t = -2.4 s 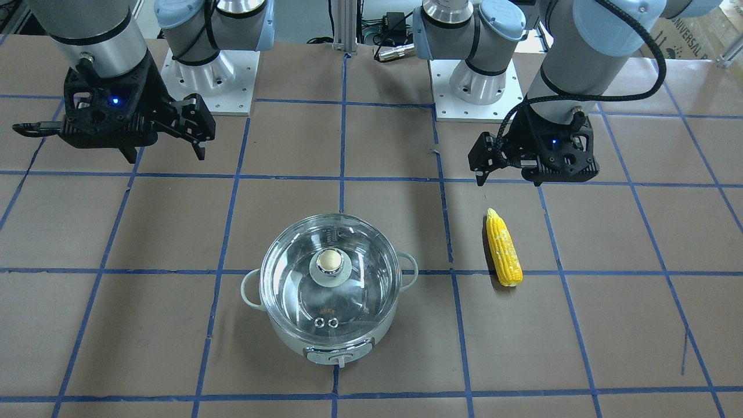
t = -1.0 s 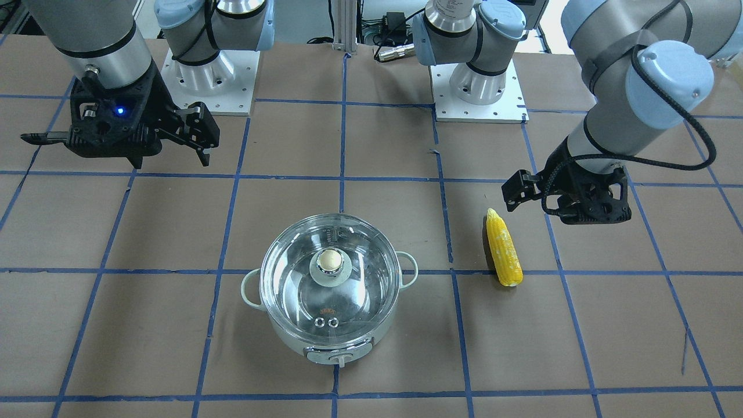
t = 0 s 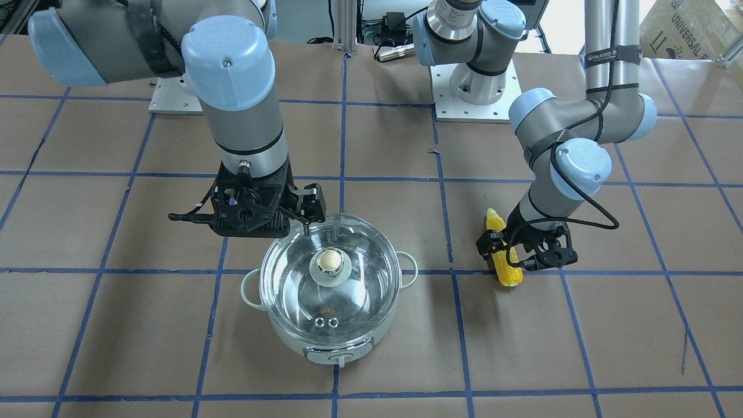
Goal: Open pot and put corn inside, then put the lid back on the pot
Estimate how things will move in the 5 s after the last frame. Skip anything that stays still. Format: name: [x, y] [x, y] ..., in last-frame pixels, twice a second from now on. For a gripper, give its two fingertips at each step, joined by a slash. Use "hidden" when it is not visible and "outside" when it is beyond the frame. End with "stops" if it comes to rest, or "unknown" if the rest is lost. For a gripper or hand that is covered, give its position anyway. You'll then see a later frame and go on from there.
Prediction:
glass pot lid with knob: [330, 275] [330, 275] [330, 275] [328, 274] [325, 273] [301, 269] [219, 259] [137, 250] [124, 247] [128, 246] [130, 246]
yellow corn cob: [504, 248] [504, 248] [504, 248] [506, 249] [509, 250] [504, 245] [478, 222] [452, 199] [409, 210] [365, 251] [332, 290]
robot's left gripper: [523, 249]/[485, 256] [515, 250]/[477, 252] [519, 260]/[481, 260] [523, 260]/[487, 262] [516, 265]/[500, 266] [526, 258]/[515, 259] [540, 227]/[530, 228] [475, 209]/[463, 210] [399, 231]/[387, 232] [362, 271]/[350, 272] [343, 287]/[331, 288]
robot's right gripper: [304, 231]/[249, 230] [347, 251]/[295, 247] [353, 258]/[305, 254] [343, 265]/[316, 262] [340, 264]/[313, 261] [322, 248]/[292, 244] [232, 251]/[198, 250] [149, 226]/[110, 223] [141, 223]/[104, 221] stops

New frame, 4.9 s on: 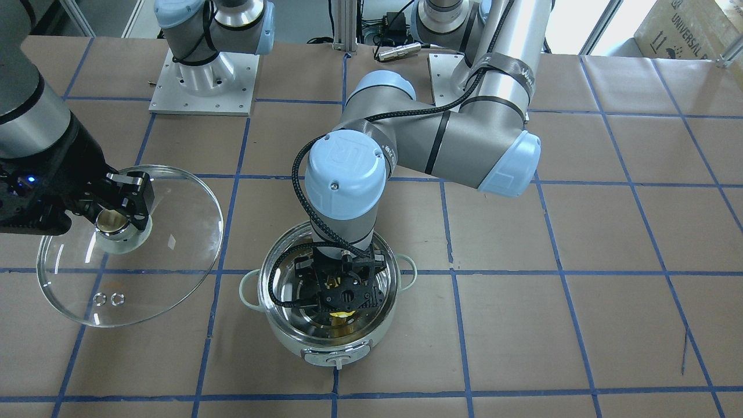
glass pot lid with knob: [130, 246] [131, 245] [138, 246] [157, 249] [197, 255] [267, 265] [327, 274] stops
yellow corn cob: [333, 289] [328, 294] [324, 297] stops
robot's left gripper: [347, 284]/[335, 286] [340, 288]/[322, 290] [358, 284]/[306, 289] [422, 294]/[370, 291] [529, 245]/[475, 235] [557, 192]/[505, 184] [554, 180]/[502, 173] [527, 175]/[475, 171] [524, 179]/[471, 175] [529, 188]/[475, 184] [527, 185]/[474, 181]
robot's right gripper: [144, 223]/[108, 221] [145, 223]/[109, 220] [145, 223]/[109, 220] [151, 224]/[115, 222] [260, 241]/[228, 237] [337, 251]/[308, 246] [340, 261]/[313, 257] stops

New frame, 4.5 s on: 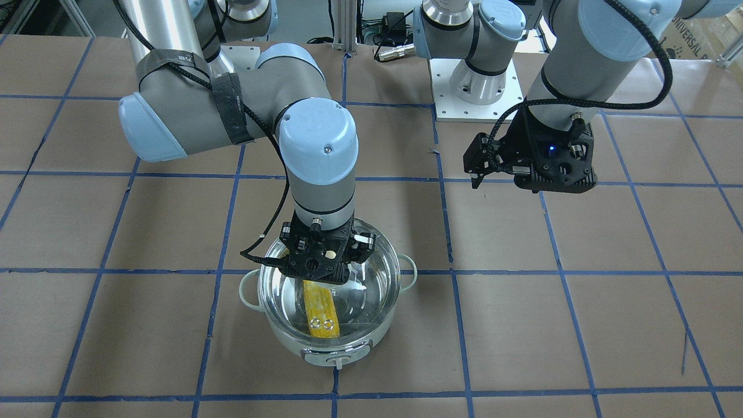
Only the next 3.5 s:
robot's right gripper: [342, 265]/[315, 261] [341, 266]/[314, 261] [343, 265]/[313, 260] [345, 264]/[302, 258] [278, 231]/[220, 230] [189, 175]/[125, 174] [193, 164]/[130, 162] [201, 162]/[139, 162]

